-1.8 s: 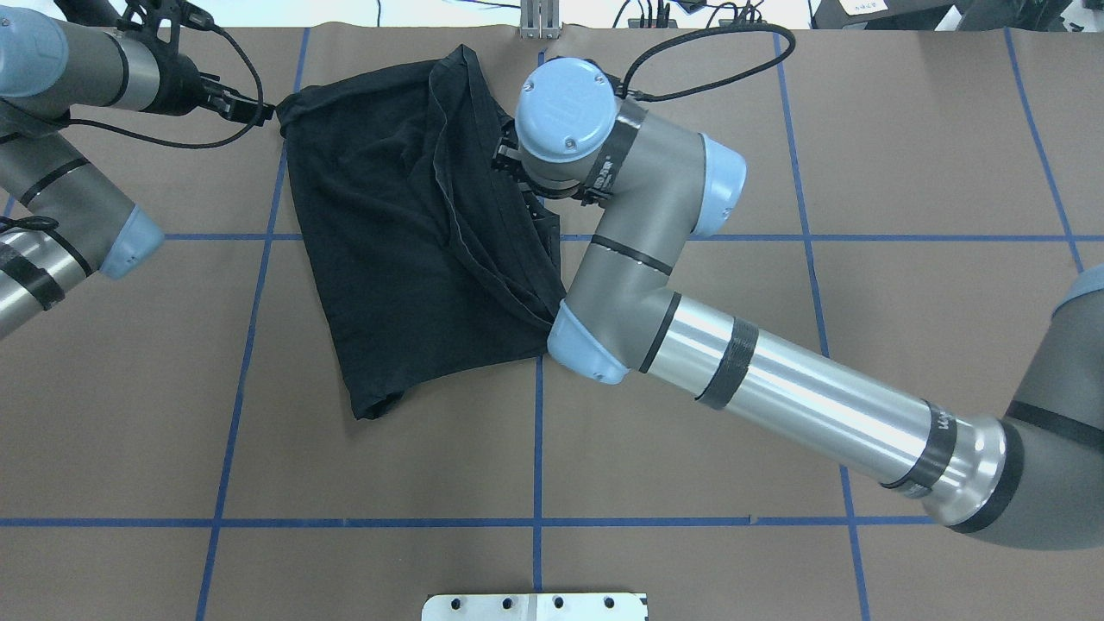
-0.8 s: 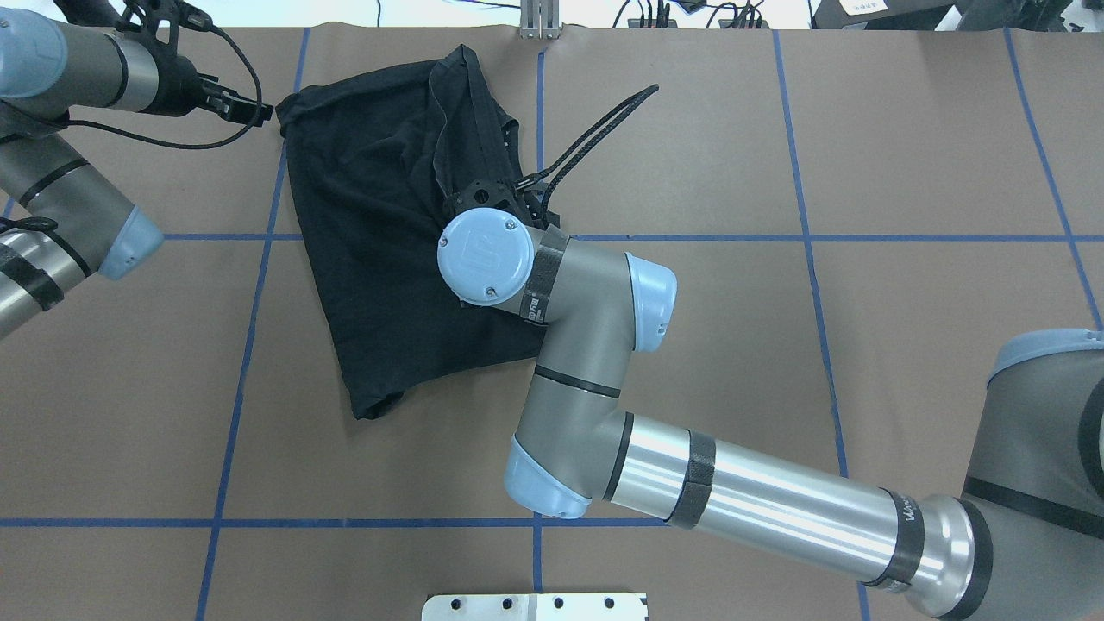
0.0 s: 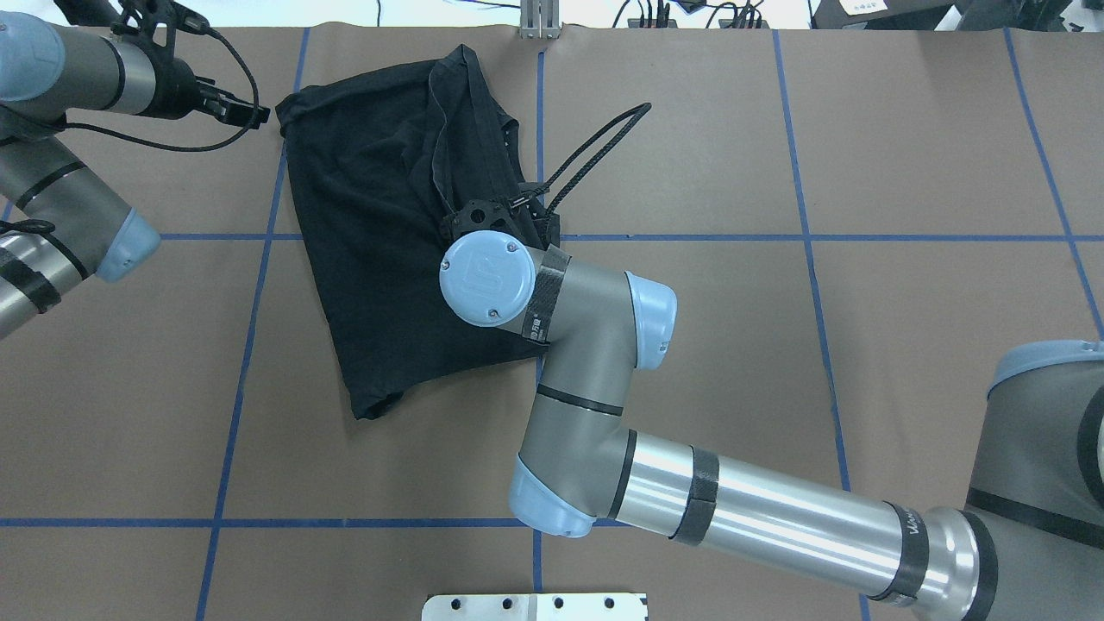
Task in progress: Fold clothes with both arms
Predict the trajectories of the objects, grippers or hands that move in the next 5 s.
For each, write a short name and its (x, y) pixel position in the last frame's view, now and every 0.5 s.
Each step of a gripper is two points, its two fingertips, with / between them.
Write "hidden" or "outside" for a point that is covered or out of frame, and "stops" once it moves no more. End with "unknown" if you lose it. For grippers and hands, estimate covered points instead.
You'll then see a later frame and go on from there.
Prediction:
black T-shirt: (424, 233) (431, 236) (437, 240) (438, 242) (438, 242) (438, 242) (438, 242) (449, 251) (484, 284) (499, 304) (502, 307)
robot's left gripper: (216, 88)/(267, 115) (220, 89)/(271, 114) (225, 92)/(276, 117) (224, 94)/(275, 119) (220, 98)/(271, 123) (218, 101)/(269, 125) (218, 101)/(269, 126) (219, 101)/(270, 126) (222, 100)/(273, 122) (226, 98)/(277, 119) (260, 126)/(310, 142)
robot's right gripper: (519, 303)/(521, 302) (572, 305)/(572, 305) (602, 310)/(603, 309) (565, 276)/(607, 273) (528, 240)/(582, 248) (533, 238)/(581, 247) (544, 242)/(555, 243) (556, 253)/(558, 253) (594, 321)/(596, 322) (606, 344)/(609, 344) (594, 339)/(646, 345)

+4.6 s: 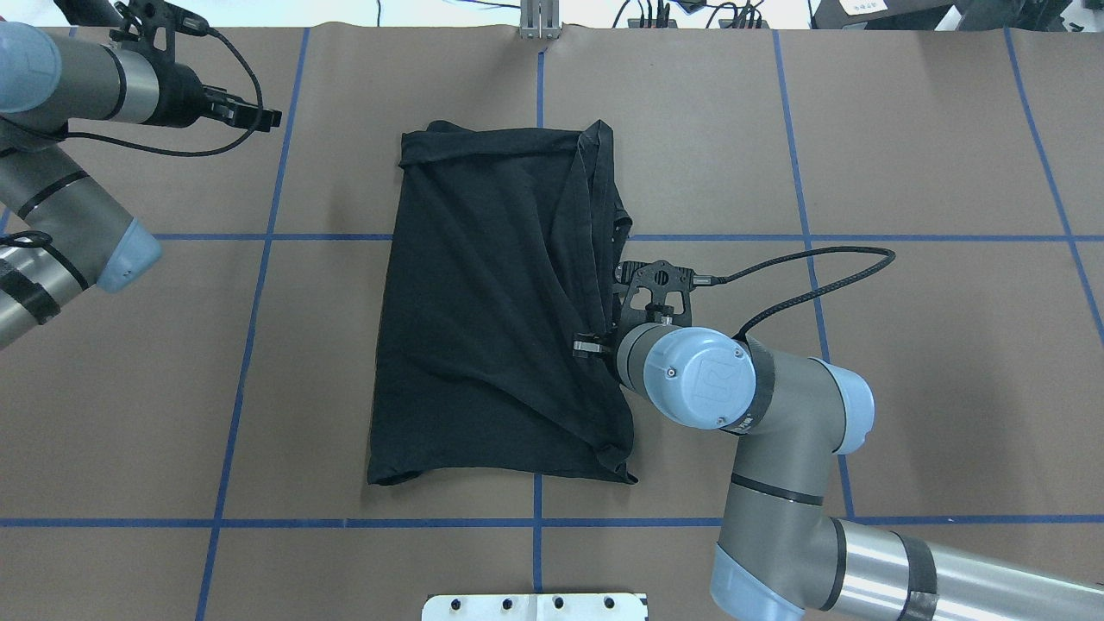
robot's left gripper: (229, 98)/(280, 119) (285, 156)/(334, 169) (341, 323)/(390, 321) (373, 452)/(415, 440) (365, 468)/(398, 458) (353, 473)/(386, 464) (361, 478)/(393, 469) (382, 475)/(398, 470) (390, 472)/(392, 472) stops
robot's right gripper: (603, 343)/(616, 344) (597, 340)/(657, 347) (610, 342)/(675, 352) (609, 341)/(674, 352) (606, 341)/(671, 352) (606, 341)/(671, 352) (606, 341)/(672, 351) (606, 341)/(671, 352) (608, 345)/(673, 356) (606, 351)/(662, 367) (598, 354)/(641, 371)

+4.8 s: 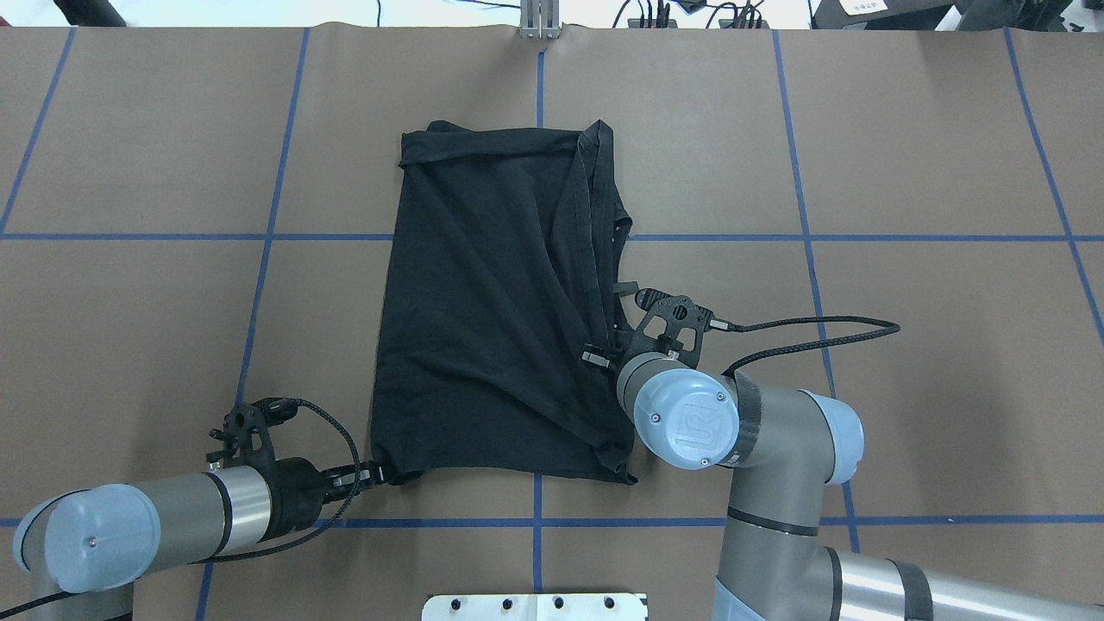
black T-shirt: (502, 307) (502, 307) (502, 307) (502, 307) (522, 349) (536, 367) (545, 341) (549, 301) (545, 275) (545, 256) (545, 237)
robot's left gripper: (392, 472)/(393, 471) (391, 471)/(393, 471) (391, 471)/(393, 471) (394, 471)/(395, 471) (403, 482)/(404, 482) (400, 509)/(402, 508) (430, 414)/(432, 414) (437, 284)/(439, 284) (449, 200)/(451, 200) (464, 168)/(465, 168) (439, 143)/(440, 142)
robot's right gripper: (598, 352)/(646, 369) (598, 360)/(637, 376) (597, 365)/(619, 374) (604, 371)/(607, 372) (619, 403)/(622, 404) (625, 436)/(628, 437) (642, 376)/(645, 378) (637, 321)/(640, 322) (635, 257)/(638, 258) (629, 215)/(632, 216) (637, 198)/(639, 199)

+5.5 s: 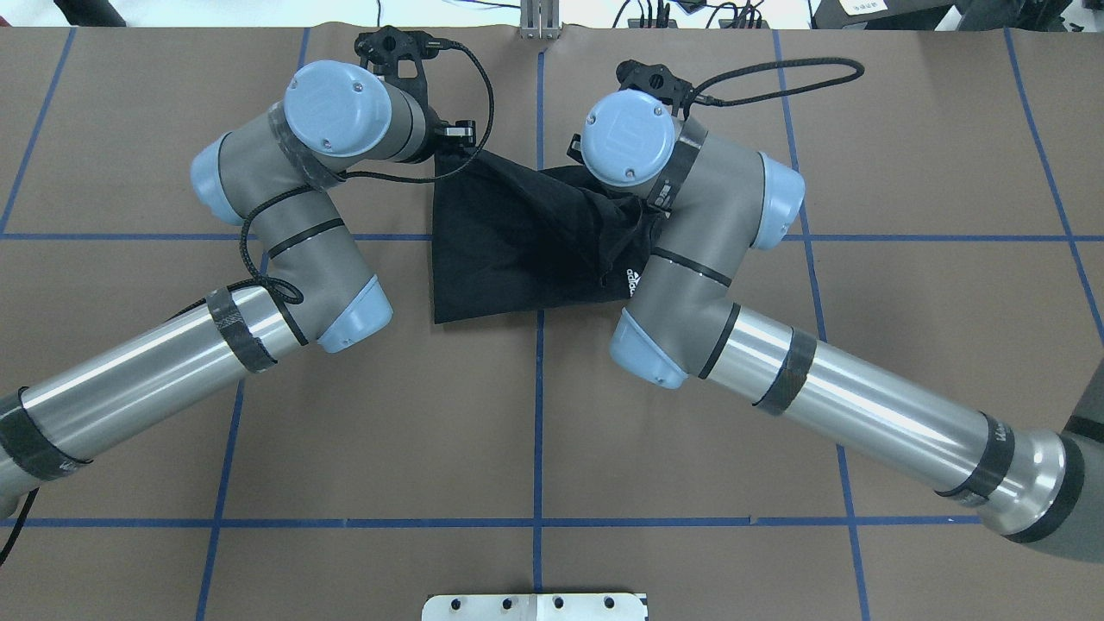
robot's left gripper: (427, 140)/(458, 140) (356, 123)/(415, 136) (331, 122)/(389, 138) (329, 123)/(387, 139) (326, 124)/(384, 140) (324, 123)/(383, 138) (320, 123)/(379, 138) (291, 137)/(351, 156) (139, 111)/(208, 144) outside outside
robot's right gripper: (608, 167)/(640, 180) (575, 137)/(637, 162) (535, 195)/(581, 216) (544, 260)/(544, 260) (567, 257)/(567, 257) (600, 187)/(600, 187) (616, 118)/(616, 118) (641, 116)/(656, 120) (821, 156)/(888, 154) (1083, 225)/outside outside

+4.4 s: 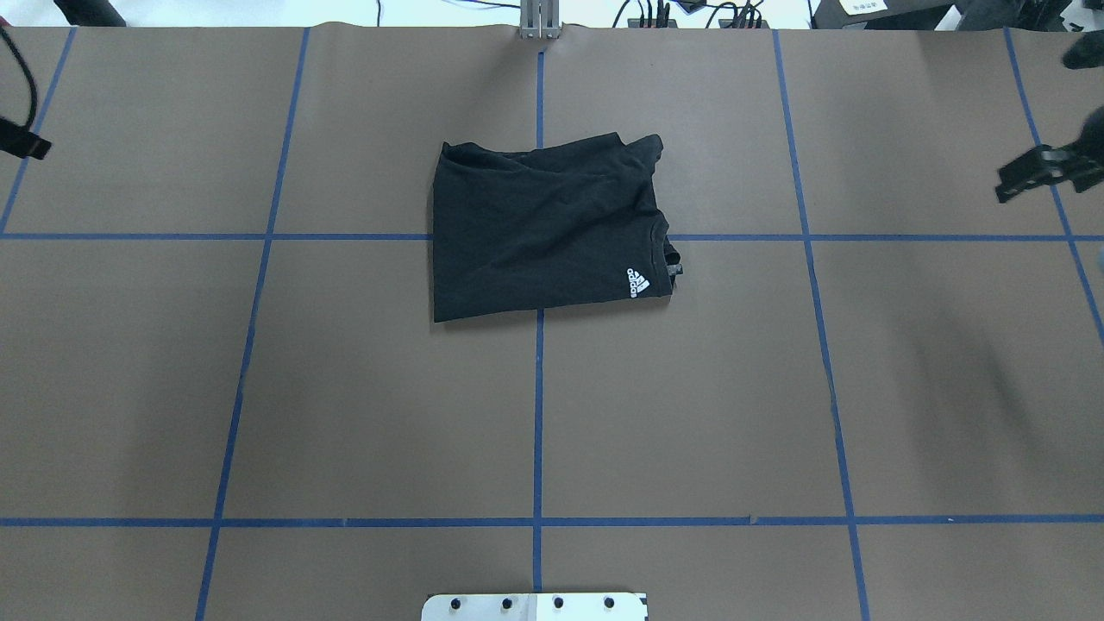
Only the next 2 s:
robot's left gripper: outside/(40, 151) outside outside outside outside
robot's right gripper: (1005, 199)/(1076, 188) outside outside outside outside

